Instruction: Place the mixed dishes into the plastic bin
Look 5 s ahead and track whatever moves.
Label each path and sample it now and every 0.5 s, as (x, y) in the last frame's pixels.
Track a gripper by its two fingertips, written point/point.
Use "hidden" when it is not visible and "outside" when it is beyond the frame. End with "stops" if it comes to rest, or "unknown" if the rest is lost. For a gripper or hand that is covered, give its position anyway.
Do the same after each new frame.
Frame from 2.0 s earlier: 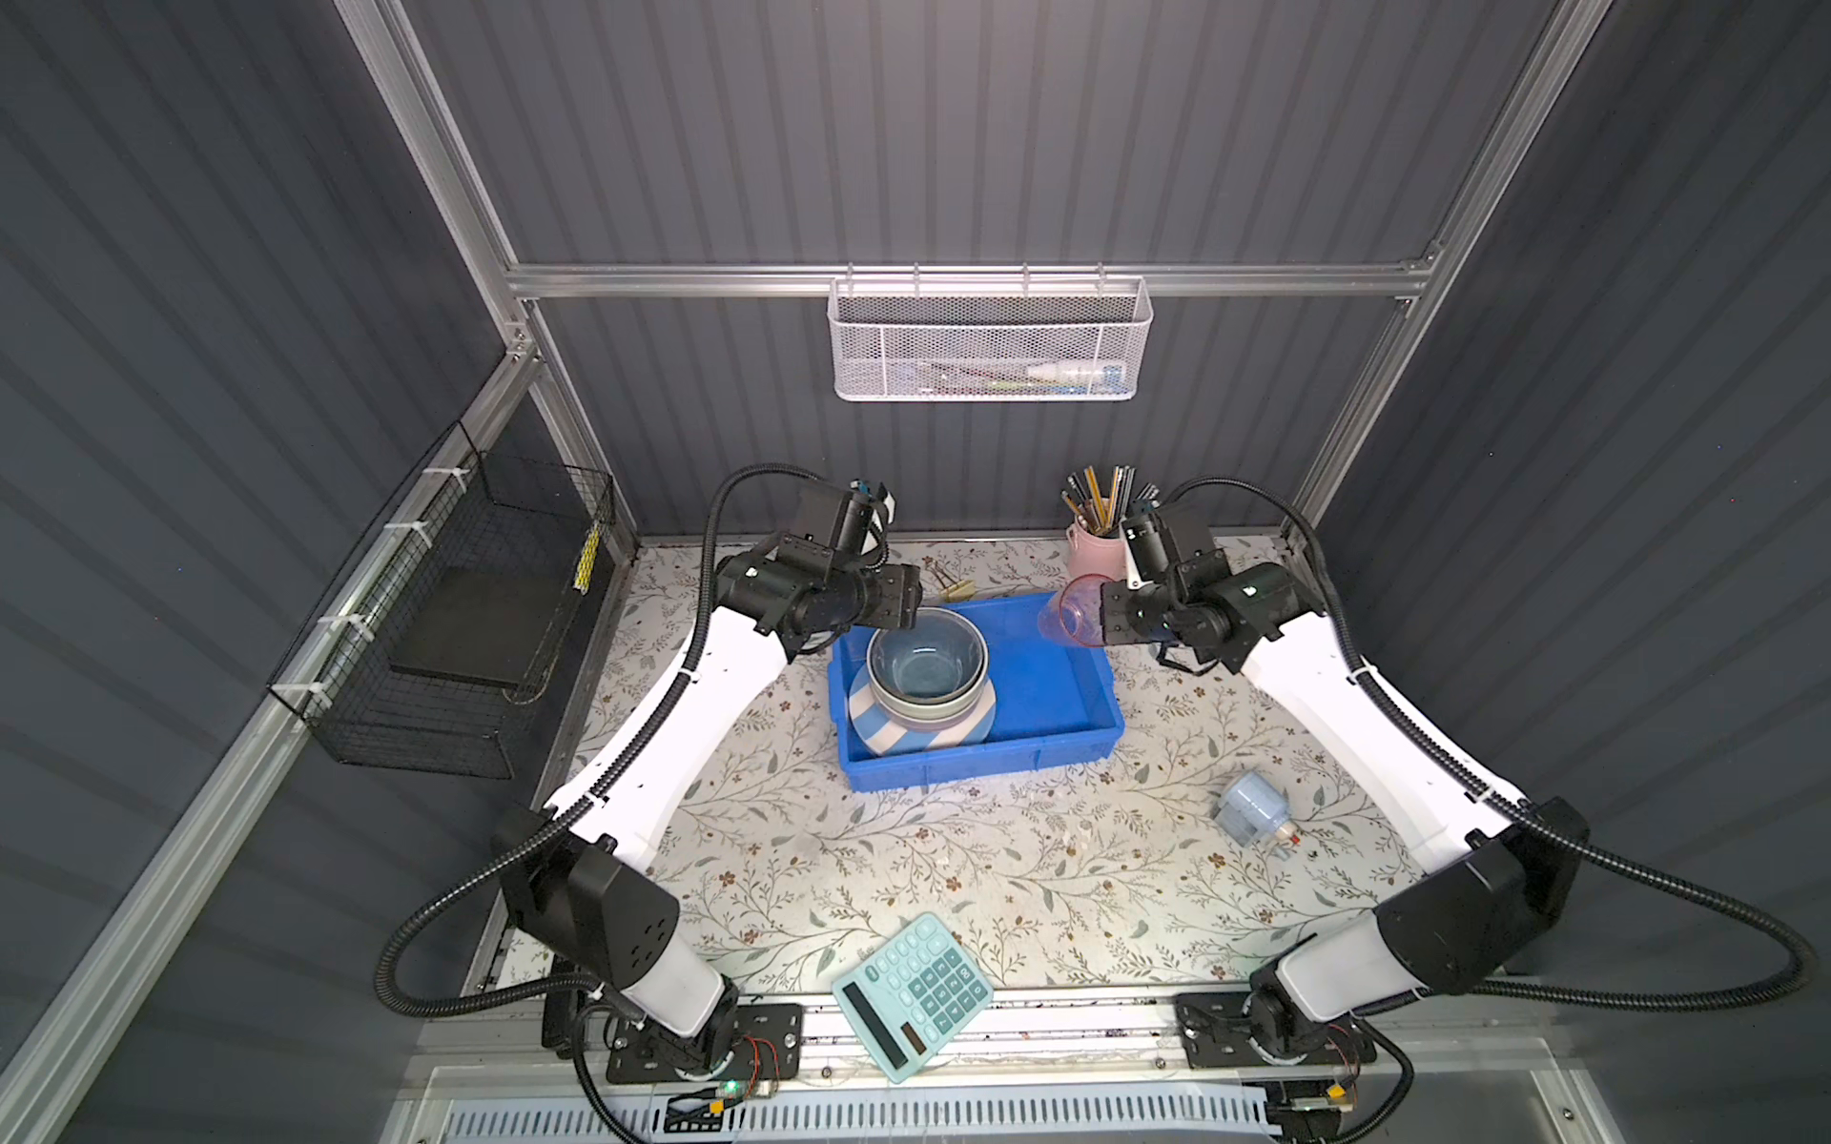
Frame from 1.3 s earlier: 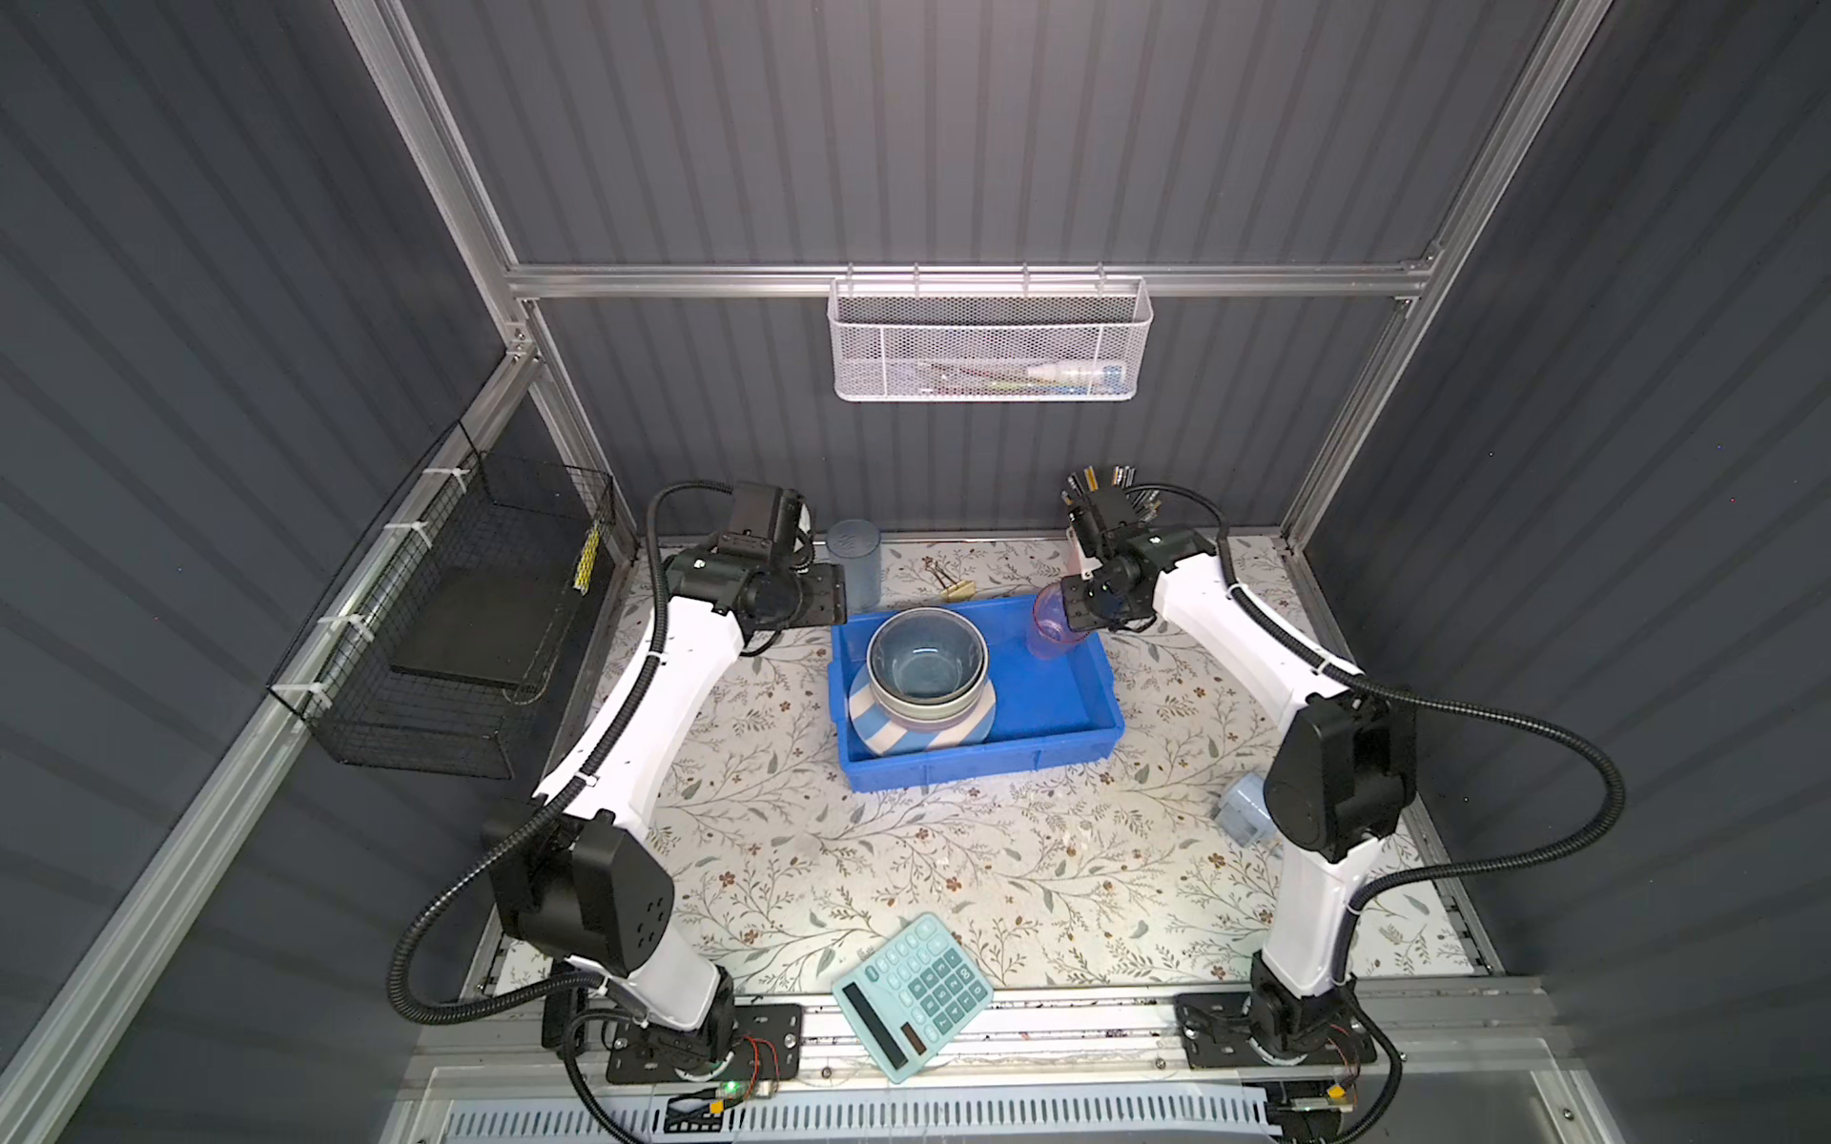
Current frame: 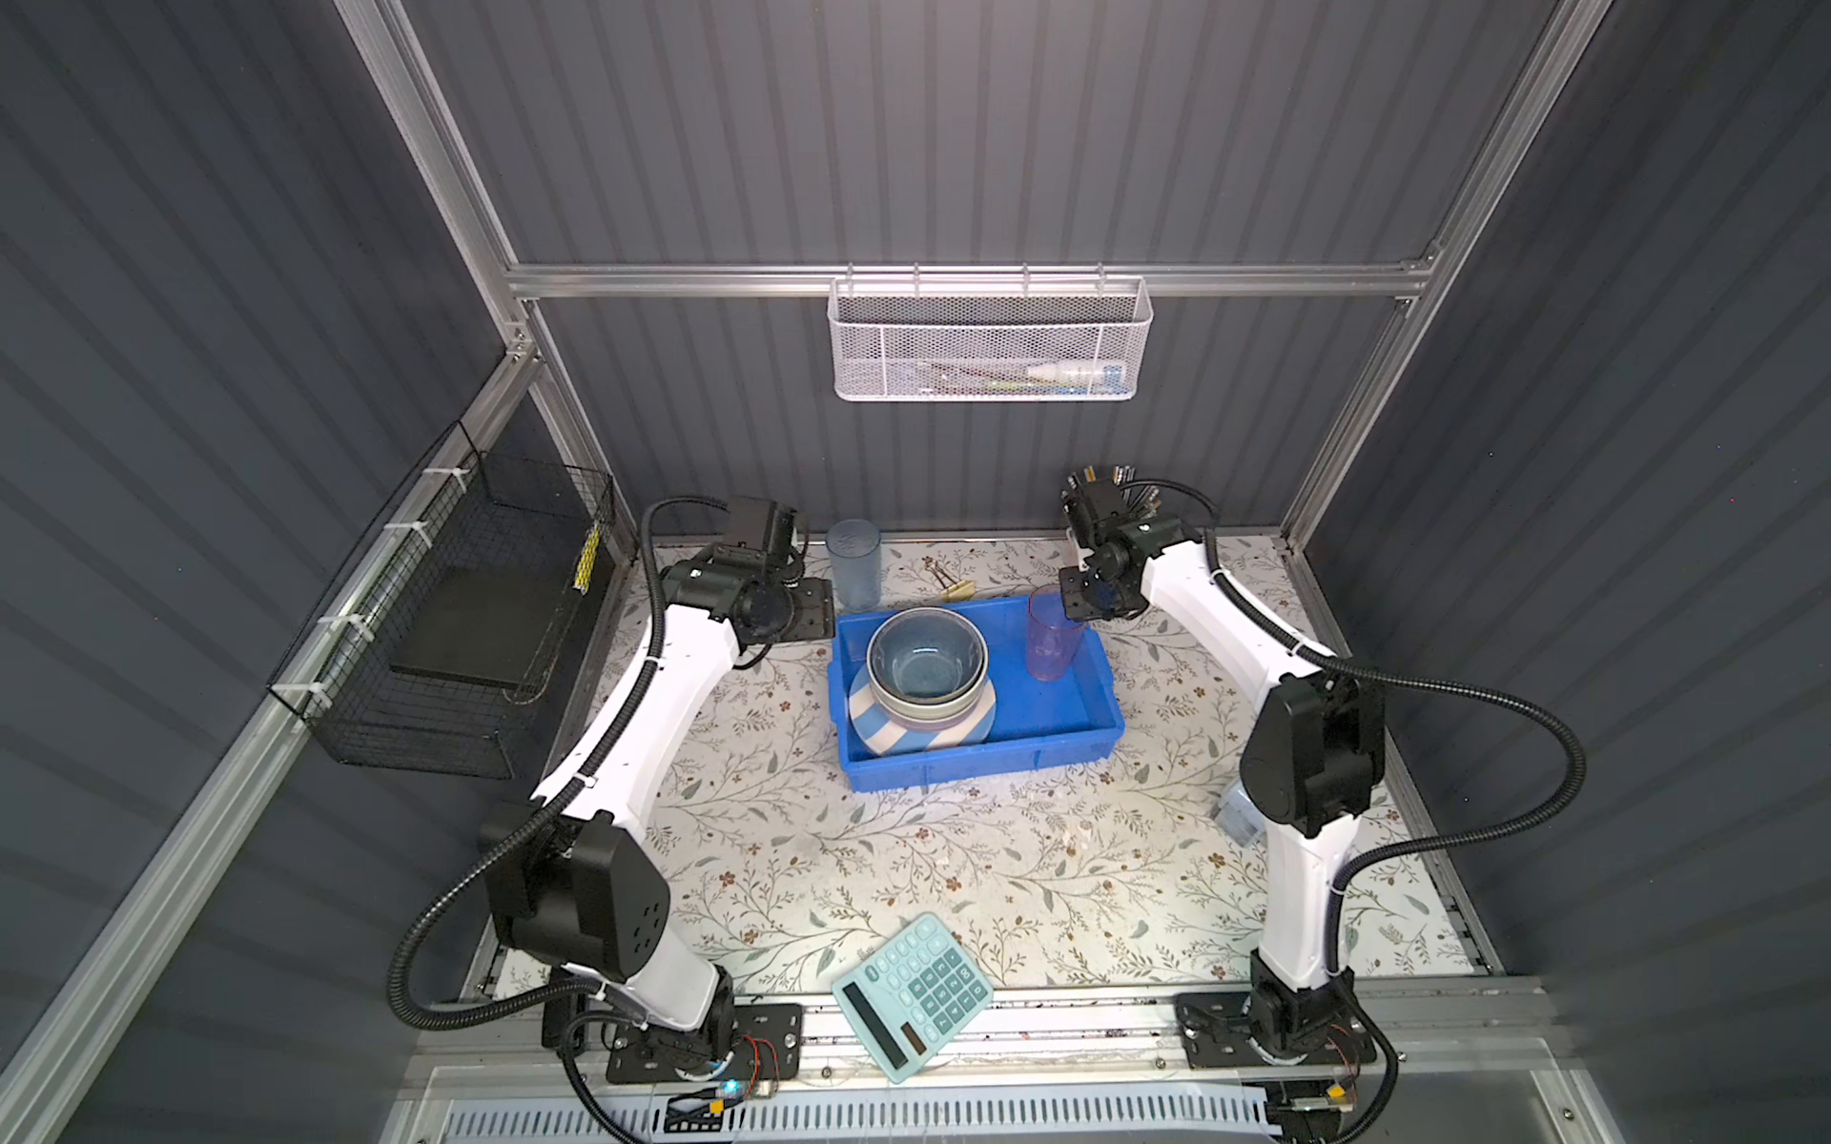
translucent blue cup: (855, 563) (855, 563) (855, 563) (855, 563) (855, 563) (855, 563) (858, 563) (860, 569) (865, 570) (854, 543) (851, 525)
robot's left gripper: (773, 615)/(824, 610) (777, 583)/(820, 576) (791, 538)/(820, 529) (806, 555)/(826, 543) (804, 557)/(824, 544) (811, 523)/(833, 509) (829, 554)/(850, 543) (828, 562)/(839, 557) (830, 565)/(832, 564) (821, 546)/(823, 545) (808, 519)/(811, 519)
robot's right gripper: (1082, 605)/(1095, 603) (1082, 581)/(1121, 578) (1088, 661)/(1138, 653) (1109, 692)/(1160, 687) (1104, 690)/(1155, 686) (1102, 689)/(1153, 687) (1103, 690)/(1154, 688) (1104, 690)/(1155, 688) (1104, 690)/(1155, 688) (1100, 687)/(1150, 684) (1045, 649)/(1093, 639)

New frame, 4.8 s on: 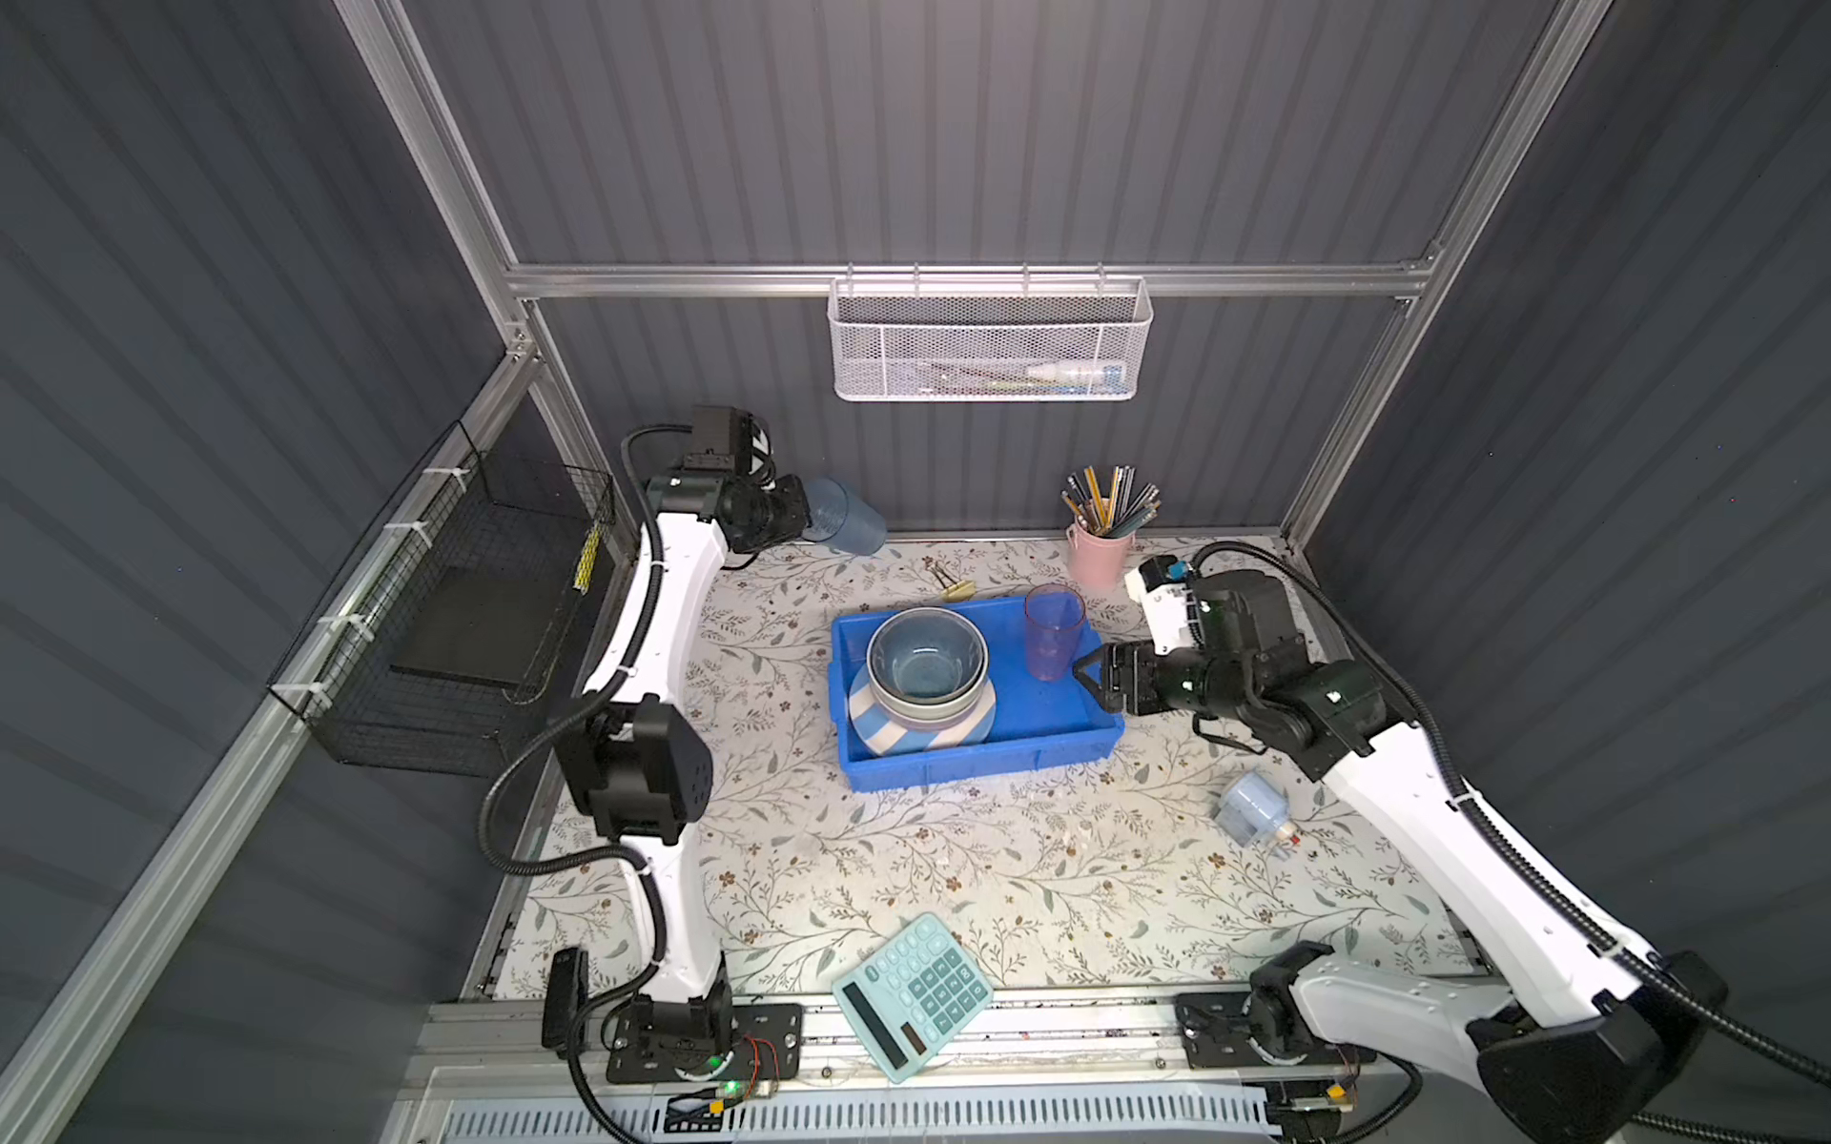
translucent blue cup: (841, 518) (867, 535) (941, 563) (967, 569) (978, 575) (990, 581) (1001, 598) (1044, 630) (1076, 673) (1076, 687) (1078, 688)
robot's left gripper: (801, 518)/(803, 517) (823, 533)/(825, 532) (900, 564)/(903, 564) (933, 573)/(936, 573) (941, 571)/(944, 571) (950, 568)/(964, 569) (948, 595)/(981, 598) (900, 609)/(975, 621) (782, 604)/(867, 608) (729, 649)/(809, 643) (723, 653)/(802, 646)
robot's right gripper: (1074, 669)/(1123, 663) (1003, 610)/(1051, 597) (957, 581)/(1002, 569) (980, 579)/(1025, 569) (987, 573)/(1012, 567) (1005, 573)/(1015, 571) (1023, 590)/(1027, 589) (1079, 624)/(1083, 623) (1116, 663)/(1120, 662) (1109, 679)/(1113, 678) (1107, 686)/(1113, 684)

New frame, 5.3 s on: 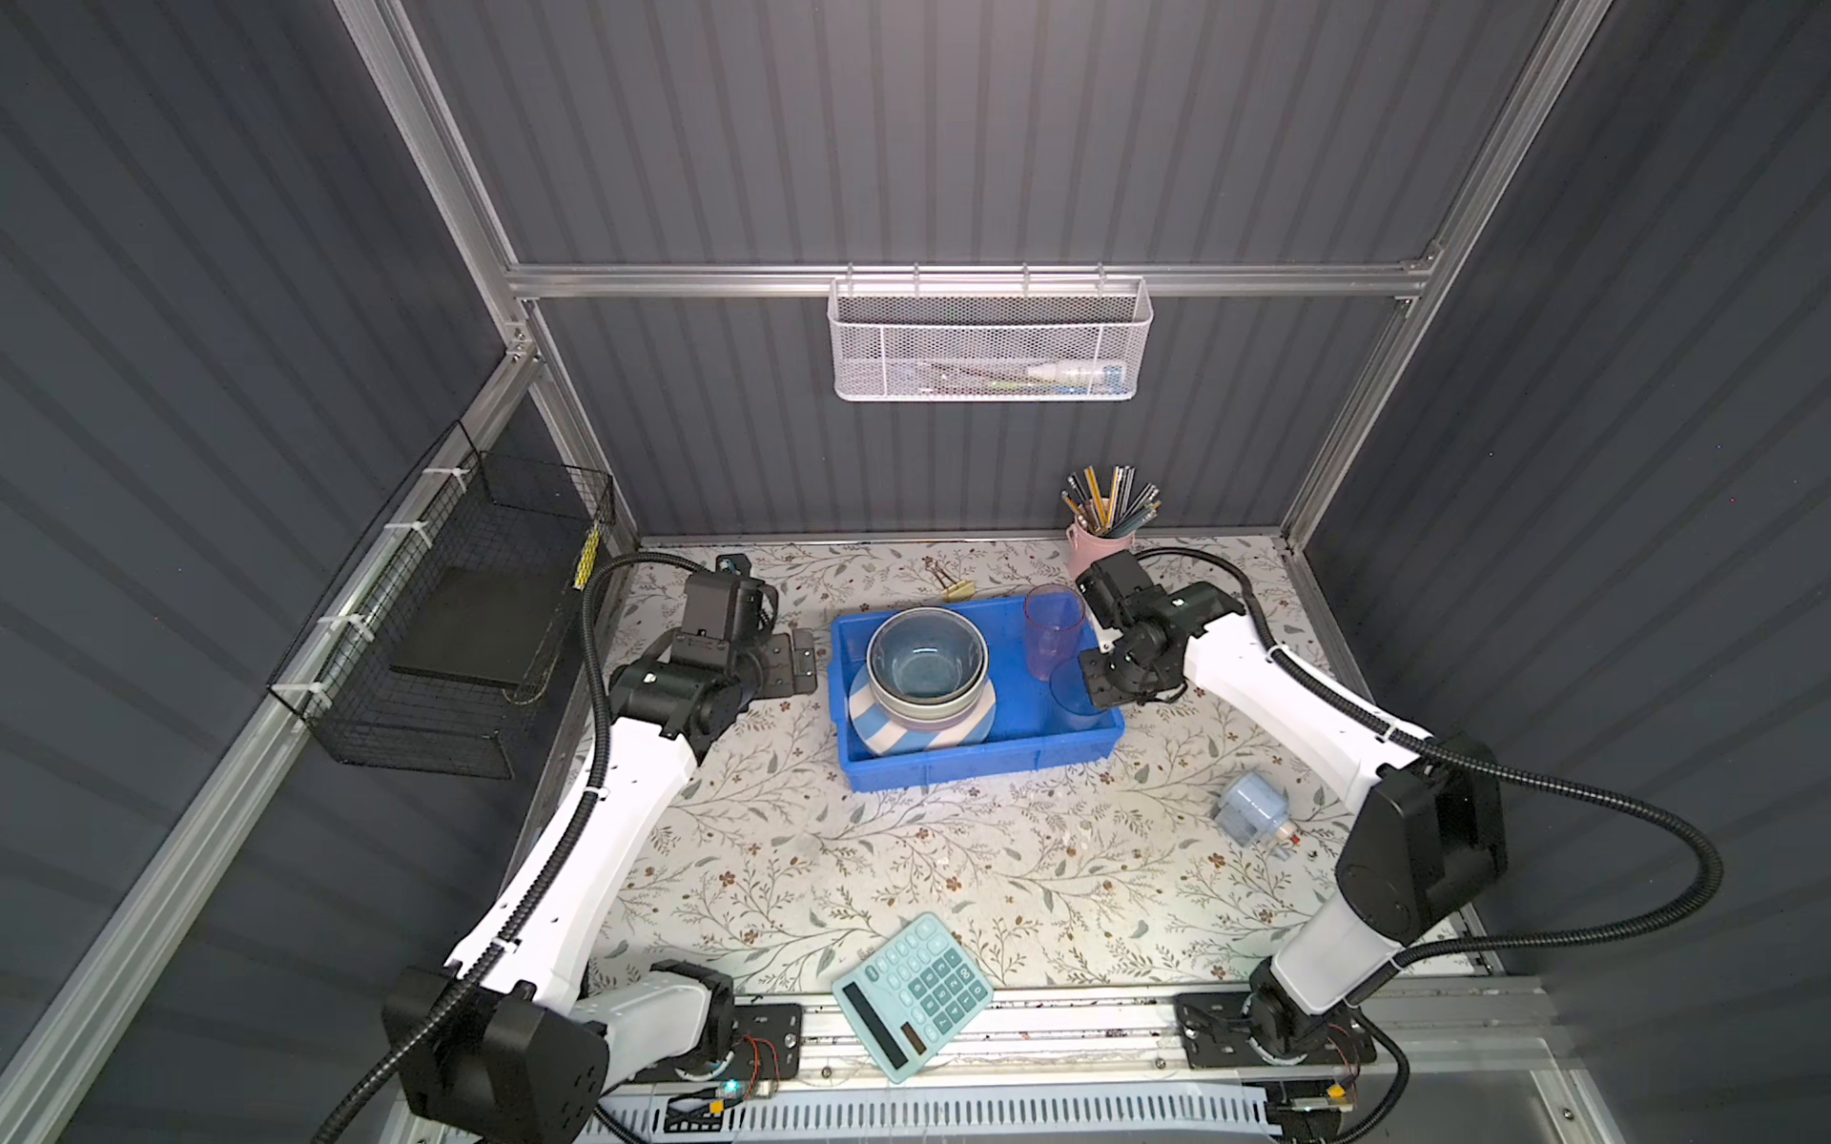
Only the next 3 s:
robot's left gripper: (721, 655)/(800, 648) (718, 657)/(797, 649) (717, 632)/(793, 622) (705, 666)/(775, 656) (682, 702)/(749, 688) (698, 704)/(764, 693) (698, 700)/(764, 690)
robot's right gripper: (1106, 689)/(1115, 687) (1094, 687)/(1132, 679) (1120, 634)/(1193, 631) (1195, 635)/(1267, 651) (1204, 689)/(1274, 705) (1199, 678)/(1269, 690) (1199, 676)/(1269, 687)

